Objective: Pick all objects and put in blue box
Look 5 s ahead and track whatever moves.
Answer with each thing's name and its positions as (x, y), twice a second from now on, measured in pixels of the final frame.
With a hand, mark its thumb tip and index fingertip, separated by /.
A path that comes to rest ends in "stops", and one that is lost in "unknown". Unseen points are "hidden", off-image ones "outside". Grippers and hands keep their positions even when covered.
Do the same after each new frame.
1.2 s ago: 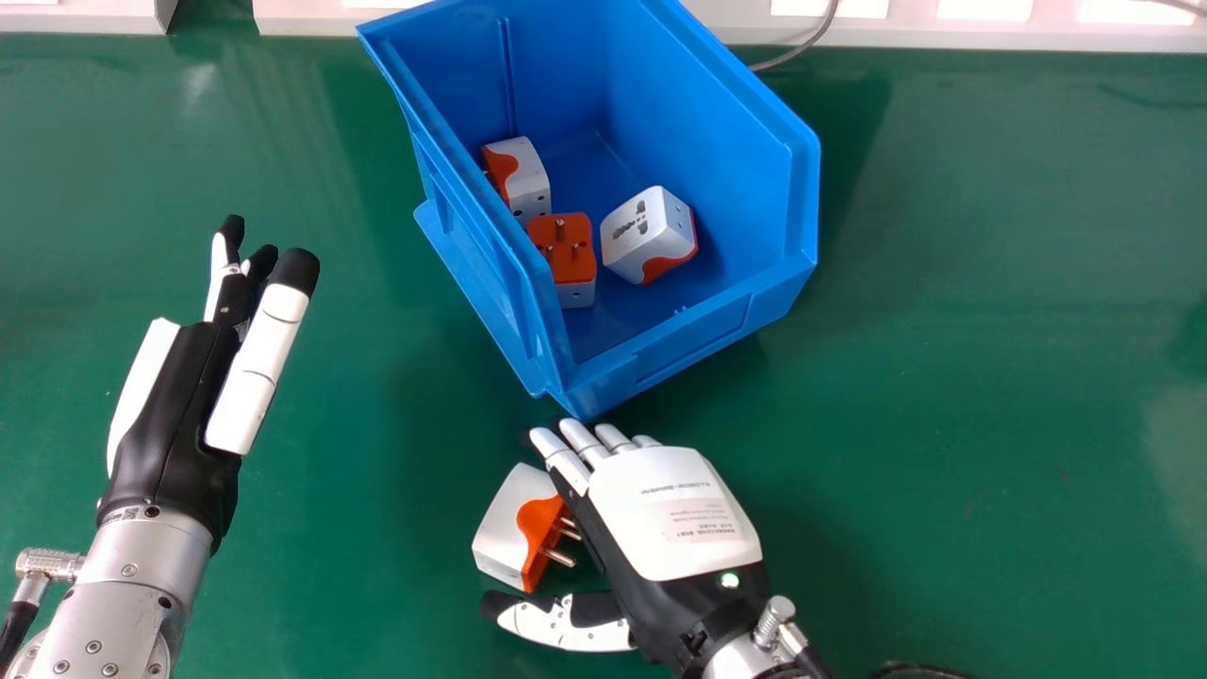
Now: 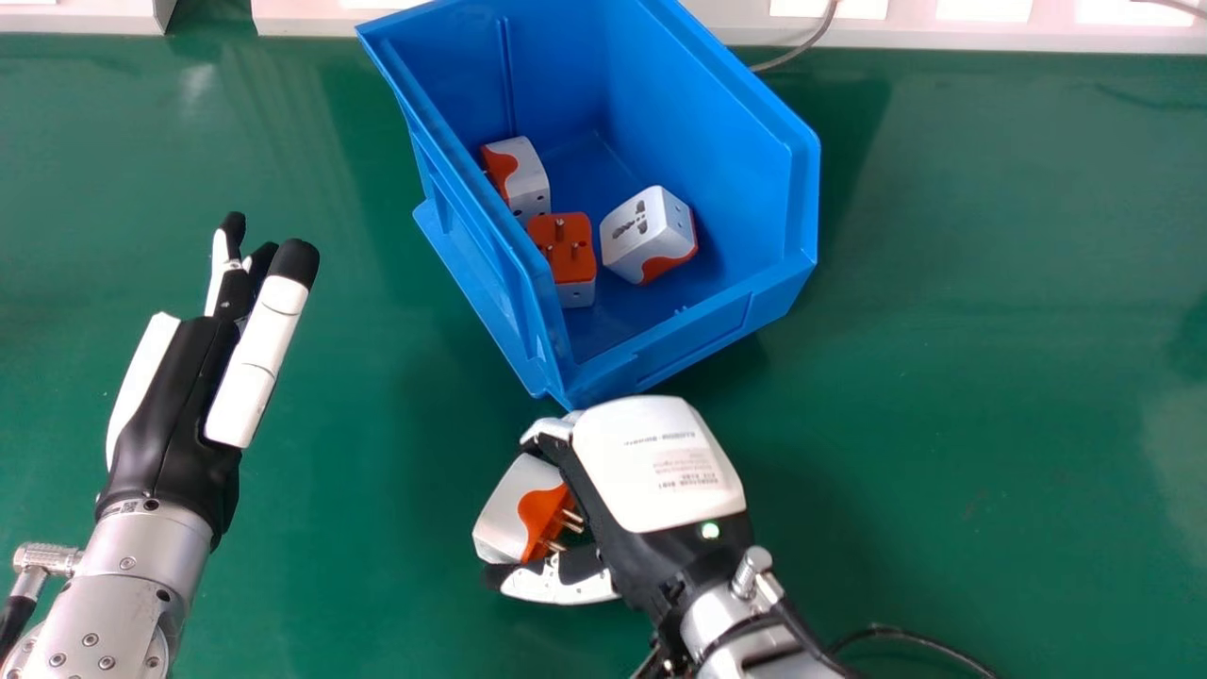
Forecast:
white and orange plug adapter: (522, 515) (554, 555) (586, 596) (627, 443) (667, 289) (656, 203) (636, 174) (596, 165) (585, 158) (586, 196) (587, 210)
right robot hand: (492, 575)/(528, 447) (535, 624)/(554, 485) (577, 673)/(581, 522) (604, 527)/(624, 366) (630, 380)/(667, 210) (622, 287)/(655, 131) (612, 250)/(637, 109) (583, 239)/(597, 101) (572, 230)/(576, 97) (555, 216)/(569, 22) (605, 279)/(634, 61)

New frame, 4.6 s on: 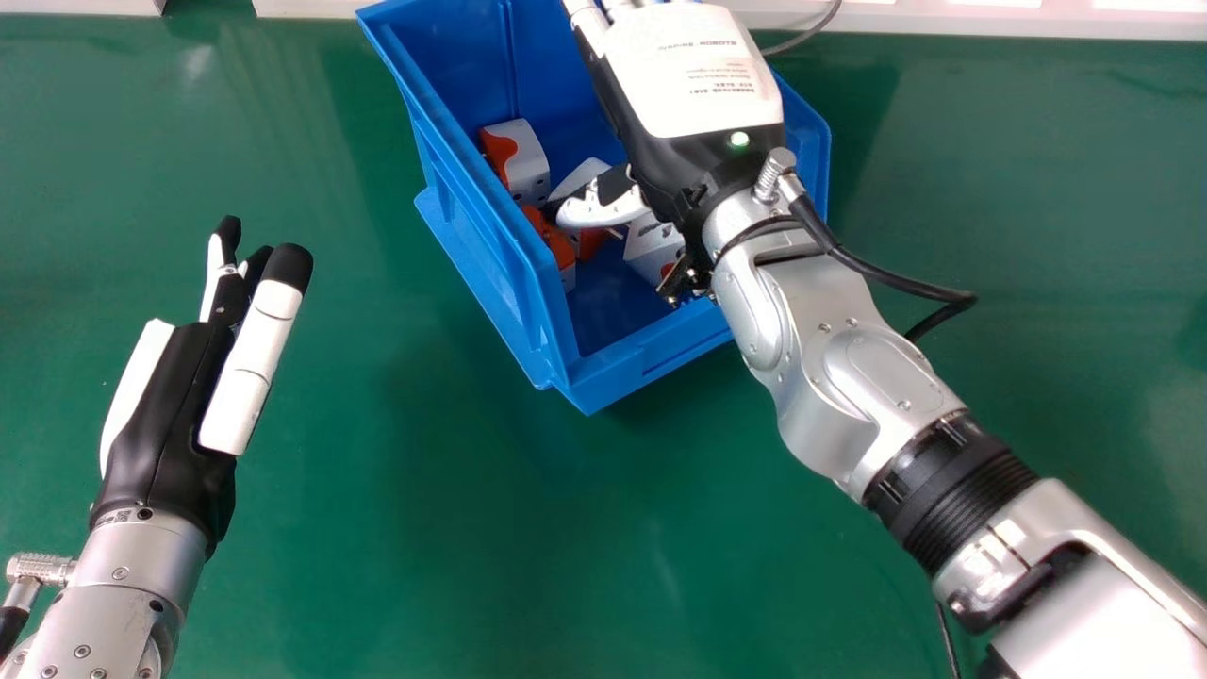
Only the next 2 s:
right robot hand: (551, 213)/(568, 4) (619, 295)/(650, 75) (700, 365)/(770, 149) (853, 355)/(964, 215) (998, 311)/(1037, 241)

